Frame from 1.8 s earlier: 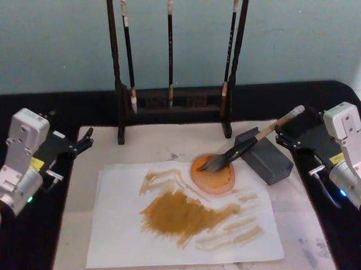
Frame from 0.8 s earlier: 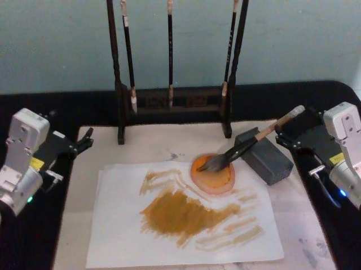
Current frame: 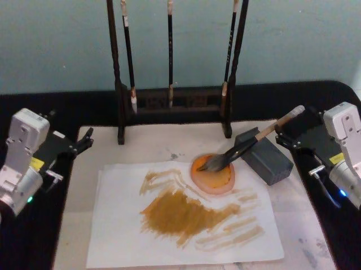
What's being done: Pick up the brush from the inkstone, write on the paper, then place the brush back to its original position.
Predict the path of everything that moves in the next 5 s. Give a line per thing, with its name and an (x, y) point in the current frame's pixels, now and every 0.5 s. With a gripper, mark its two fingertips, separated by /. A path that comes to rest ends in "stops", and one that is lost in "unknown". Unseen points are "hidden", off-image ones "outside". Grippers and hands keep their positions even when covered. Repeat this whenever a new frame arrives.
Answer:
robot's right gripper: (276, 125)/(309, 107) (276, 125)/(309, 107) (275, 126)/(308, 107) (278, 123)/(308, 119) (277, 119)/(300, 129) (276, 115)/(295, 130) (272, 115)/(291, 131) (269, 110)/(287, 127) (267, 108)/(285, 125) stops

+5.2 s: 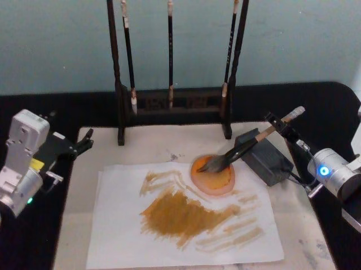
large calligraphy brush: (248, 143) (248, 143) (248, 143) (248, 143) (250, 138) (249, 120) (247, 124) (245, 134) (243, 145) (235, 168) (214, 175)
robot's right gripper: (265, 109)/(283, 124) (267, 110)/(281, 123) (271, 114)/(278, 120) (273, 116)/(277, 119) (273, 104)/(277, 107) (270, 84)/(274, 86) (262, 64)/(266, 64) (251, 82)/(256, 80) (246, 109)/(250, 104) (234, 133)/(237, 127) (211, 142)/(213, 136)

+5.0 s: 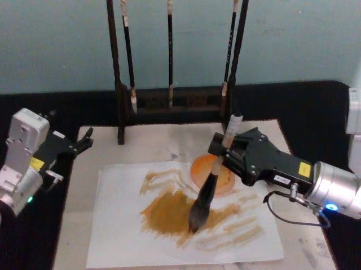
large calligraphy brush: (214, 175) (199, 181) (184, 187) (174, 195) (173, 202) (177, 205) (186, 202) (196, 188) (206, 170) (216, 152) (228, 140)
robot's right gripper: (211, 142)/(213, 136) (187, 144)/(189, 137) (174, 153)/(176, 147) (167, 163)/(169, 156) (164, 173)/(166, 166) (170, 176)/(172, 169) (181, 173)/(183, 166) (195, 170)/(197, 163) (207, 162)/(210, 155) (216, 126)/(219, 120) (237, 86)/(242, 84)

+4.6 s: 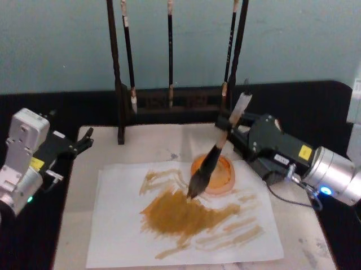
large calligraphy brush: (218, 148) (231, 138) (244, 127) (248, 127) (246, 133) (247, 135) (247, 138) (248, 139) (248, 140) (249, 142) (250, 143)
robot's right gripper: (219, 117)/(222, 112) (242, 83)/(246, 82) (266, 85)/(269, 86) (268, 94)/(272, 95) (267, 100)/(271, 102) (267, 105)/(271, 108) (270, 108)/(273, 111) (271, 108)/(275, 111) (268, 105)/(276, 112) (264, 102)/(280, 116) (265, 103)/(281, 118)

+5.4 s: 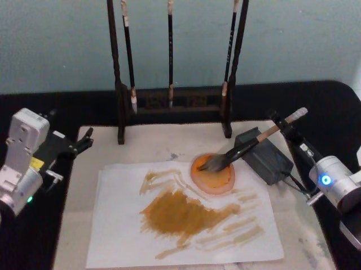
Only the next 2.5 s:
robot's right gripper: (271, 108)/(287, 124) (282, 120)/(300, 136) (276, 109)/(302, 116) (256, 120)/(289, 109) (248, 131)/(281, 114) (245, 133)/(278, 116)

